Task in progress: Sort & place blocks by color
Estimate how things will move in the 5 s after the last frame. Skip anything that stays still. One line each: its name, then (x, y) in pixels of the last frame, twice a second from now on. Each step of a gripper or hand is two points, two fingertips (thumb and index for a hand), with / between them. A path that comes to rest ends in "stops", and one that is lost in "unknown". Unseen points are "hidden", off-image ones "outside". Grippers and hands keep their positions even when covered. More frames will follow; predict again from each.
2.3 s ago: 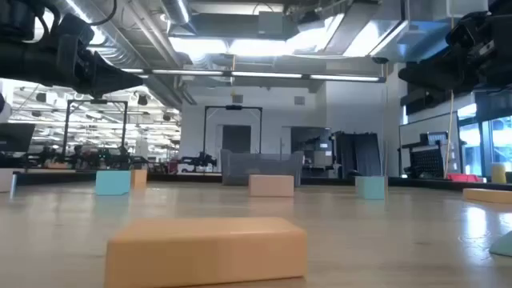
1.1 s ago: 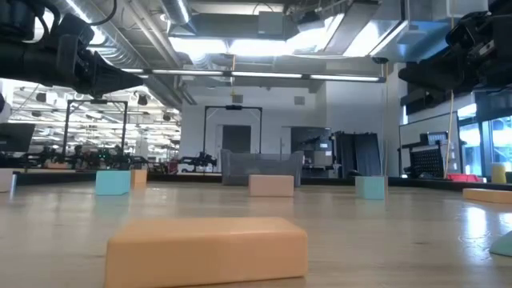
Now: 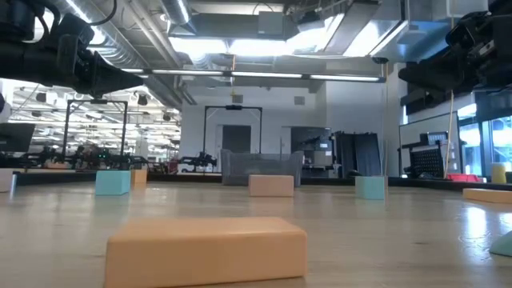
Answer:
robot's left gripper: (142, 80)/(142, 80) (132, 28)/(132, 28) (136, 42)/(136, 42) (132, 35)/(132, 34) (103, 59)/(111, 50) (105, 64)/(117, 56) (98, 73)/(111, 67) (100, 74)/(126, 62) (99, 94)/(131, 83) (84, 119)/(128, 114) (95, 153)/(140, 151)

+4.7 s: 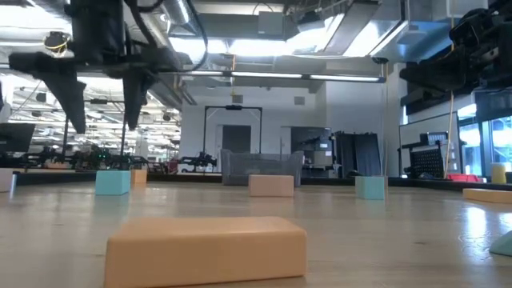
teal rectangular block: (113, 182) (113, 182) (113, 182) (113, 182) (113, 182) (113, 182) (121, 182) (172, 143) (223, 105) (233, 103) (244, 133)
robot's left gripper: (86, 136)/(132, 133) (96, 161)/(141, 161) (91, 181)/(136, 186) (92, 187)/(134, 193) (95, 188)/(137, 194) (96, 189)/(133, 194) (107, 190)/(125, 194) (151, 170)/(167, 172) (228, 111)/(238, 108) (230, 107)/(238, 105) (248, 138)/(255, 135)
robot's right gripper: (400, 75)/(399, 75) (400, 75)/(399, 76) (400, 74)/(399, 74) (400, 72)/(399, 73) (400, 72)/(399, 73) (400, 72)/(399, 73) (399, 74)/(398, 74) (402, 58)/(402, 58) (396, 67)/(396, 67) (382, 77)/(382, 77) (379, 83)/(379, 83)

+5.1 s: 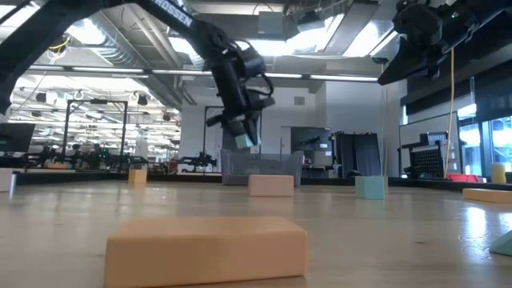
teal rectangular block: (247, 141) (249, 161) hidden hidden hidden hidden hidden hidden hidden hidden hidden
robot's left gripper: (248, 145)/(256, 143) (245, 165)/(254, 163) (245, 161)/(256, 158) (260, 108)/(271, 103) (239, 69)/(252, 61) (221, 45)/(234, 34) (212, 42)/(225, 32) stops
robot's right gripper: (378, 83)/(379, 84) (378, 84)/(379, 85) (378, 84)/(379, 84) (378, 84)/(379, 85) (386, 73)/(382, 80) (393, 78)/(384, 87) (380, 109)/(372, 115) (388, 150)/(378, 152) (382, 170)/(371, 171) (378, 179)/(367, 179) (374, 178)/(363, 179)

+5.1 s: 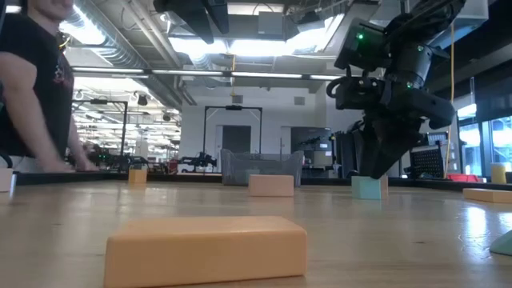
teal cube: (366, 188) (363, 187) (336, 152) (295, 95) (284, 126) (280, 150) (282, 158) hidden hidden hidden hidden
hand on the left: (70, 170)/(72, 174) (46, 170)/(43, 176) (86, 168)/(86, 172) (106, 168)/(105, 172) (143, 166)/(141, 171) (151, 166)/(149, 171) (131, 168)/(129, 173) outside outside outside (154, 158)/(152, 162)
robot's left gripper: (213, 42)/(226, 33) (213, 43)/(226, 33) (213, 43)/(226, 33) (215, 47)/(229, 40) (217, 52)/(231, 47) (217, 57)/(231, 52) (217, 57)/(231, 52) (198, 60)/(211, 57) (164, 42)/(175, 39) (156, 29)/(162, 23) (164, 18)/(163, 7)
robot's right gripper: (373, 178)/(363, 179) (366, 200)/(358, 199) (344, 167)/(341, 168) (287, 98)/(290, 100) (280, 130)/(284, 130) (273, 156)/(277, 156) (276, 162)/(282, 162) (281, 137)/(286, 139) (286, 82)/(286, 94) outside outside

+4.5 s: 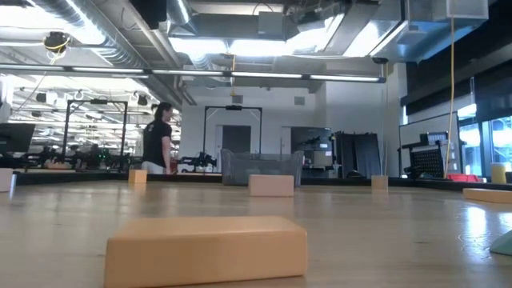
teal triangular block: (507, 244) (507, 244) (507, 244) (507, 244) (507, 244) (503, 237) (499, 231) (495, 225) (493, 225) (492, 223) (492, 215)
robot's left gripper: (156, 29)/(162, 23) (164, 18)/(163, 7) outside outside outside stops
robot's right gripper: outside outside outside outside outside outside outside outside outside (472, 246)/(505, 255) (476, 255)/(497, 259)

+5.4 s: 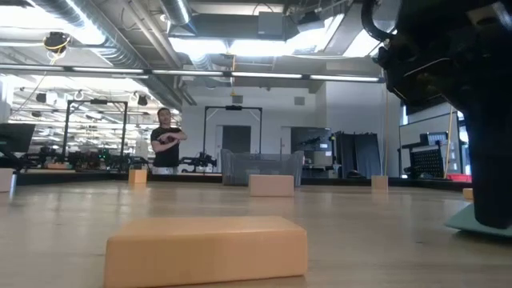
teal triangular block: (490, 214) (441, 190) (376, 153) (303, 115) (290, 112) (286, 131) (280, 149) (279, 152) (279, 153) (279, 153) hidden
robot's left gripper: outside outside outside (179, 19)/(188, 14) (187, 34)/(200, 32) (190, 45)/(203, 45) stops
robot's right gripper: (469, 239)/(487, 243) (414, 201)/(429, 204) (337, 158)/(347, 161) (279, 112)/(288, 115) (284, 116)/(290, 117) (278, 131)/(283, 132) (272, 154)/(277, 154) stops

